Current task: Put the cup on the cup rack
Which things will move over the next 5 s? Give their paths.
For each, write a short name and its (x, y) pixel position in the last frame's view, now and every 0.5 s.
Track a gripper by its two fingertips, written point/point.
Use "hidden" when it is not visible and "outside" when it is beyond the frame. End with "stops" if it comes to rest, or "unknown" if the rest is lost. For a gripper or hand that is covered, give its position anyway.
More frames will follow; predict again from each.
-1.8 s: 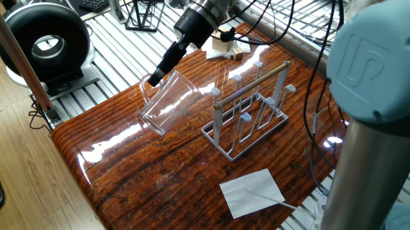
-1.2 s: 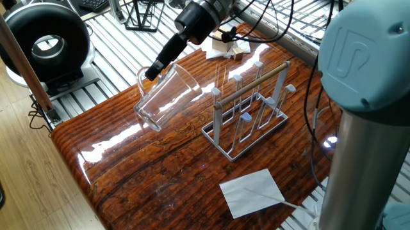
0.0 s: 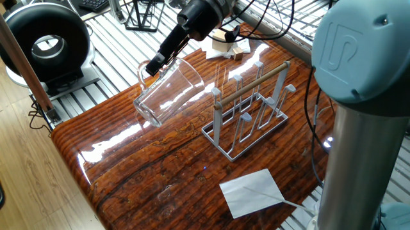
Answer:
clear glass mug: (168, 91) (167, 90) (166, 90) (170, 94) (175, 98) (182, 95) (187, 90) (191, 85) stops
gripper: (151, 68)/(151, 68) (148, 66)/(148, 67) (148, 67)/(149, 68) (157, 81)/(157, 81) (156, 82)/(156, 82) (164, 84)/(164, 84) (170, 80)/(171, 80) (172, 80)/(172, 80) (174, 83)/(174, 82) stops

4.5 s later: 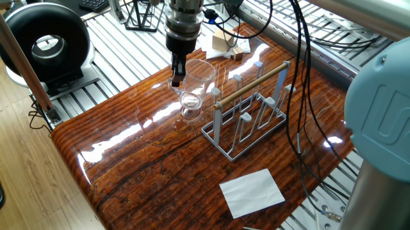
gripper: (175, 84)/(175, 83) (174, 85)/(174, 85) (175, 85)/(175, 85) (174, 85)/(174, 85) (178, 87)/(178, 87) (181, 89)/(181, 88) (180, 88)/(180, 88) (176, 91)/(176, 90) (175, 88)/(174, 84) (174, 91)/(172, 83) (175, 99)/(170, 84)

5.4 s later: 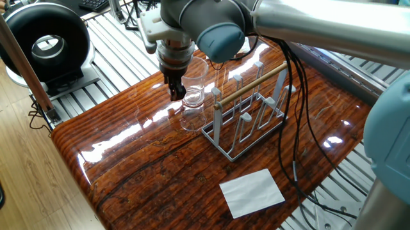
gripper: (174, 100)/(168, 84) (173, 99)/(168, 83) (175, 93)/(169, 76) (176, 89)/(170, 72) (175, 87)/(169, 71) (177, 86)/(170, 70) (173, 90)/(167, 73) (176, 92)/(169, 75) (178, 90)/(170, 74) (172, 95)/(165, 79) (169, 99)/(162, 83)

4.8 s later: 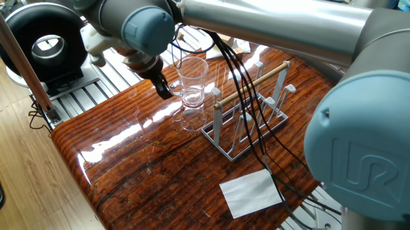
gripper: (170, 97)/(163, 81) (168, 100)/(162, 84) (168, 100)/(161, 84) (169, 100)/(163, 84) (171, 101)/(164, 85) (173, 102)/(166, 87) (174, 102)/(167, 87) (176, 102)/(169, 87) (176, 102)/(169, 88) (177, 102)/(171, 88) (180, 103)/(174, 89)

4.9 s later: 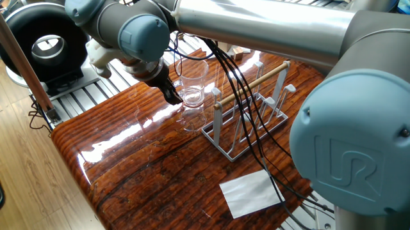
clear glass mug: (192, 82) (192, 82) (192, 82) (192, 82) (191, 82) (193, 84) (193, 84) (191, 89) (185, 92) (177, 95) (170, 99)
gripper: (180, 103)/(174, 89) (182, 103)/(176, 89) (182, 103)/(176, 89) (182, 103)/(175, 89) (181, 101)/(176, 90) (178, 94)/(178, 94) (178, 94)/(178, 94) (174, 98)/(173, 97) (167, 97)/(167, 97) (159, 96)/(159, 96) (150, 97)/(150, 96)

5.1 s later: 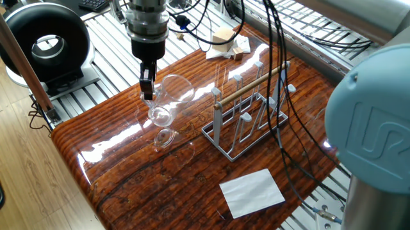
clear glass mug: (169, 100) (165, 105) (168, 102) (170, 100) (172, 99) (174, 97) (177, 95) (182, 93) (183, 90) (184, 83) (185, 81)
gripper: (149, 97)/(149, 97) (146, 98)/(146, 98) (149, 93)/(149, 93) (149, 88)/(149, 88) (153, 85)/(153, 85) (156, 83)/(156, 83) (159, 82)/(159, 82) (163, 82)/(163, 82) (164, 81)/(164, 81) (165, 78)/(165, 77) (165, 77)/(165, 77)

